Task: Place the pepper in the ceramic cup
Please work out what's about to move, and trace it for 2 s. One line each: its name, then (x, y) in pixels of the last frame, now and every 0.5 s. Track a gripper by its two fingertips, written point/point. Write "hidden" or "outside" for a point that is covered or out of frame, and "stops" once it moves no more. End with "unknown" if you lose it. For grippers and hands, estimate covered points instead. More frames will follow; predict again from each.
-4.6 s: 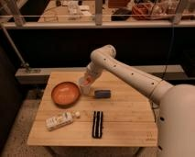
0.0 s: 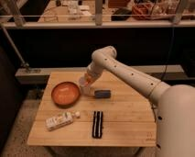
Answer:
red chili pepper: (87, 82) (89, 83) (92, 93) stops
robot gripper: (85, 81)/(88, 85) (82, 78)/(91, 86) (80, 75)/(94, 86) (79, 72)/(95, 85) (79, 69)/(97, 84)

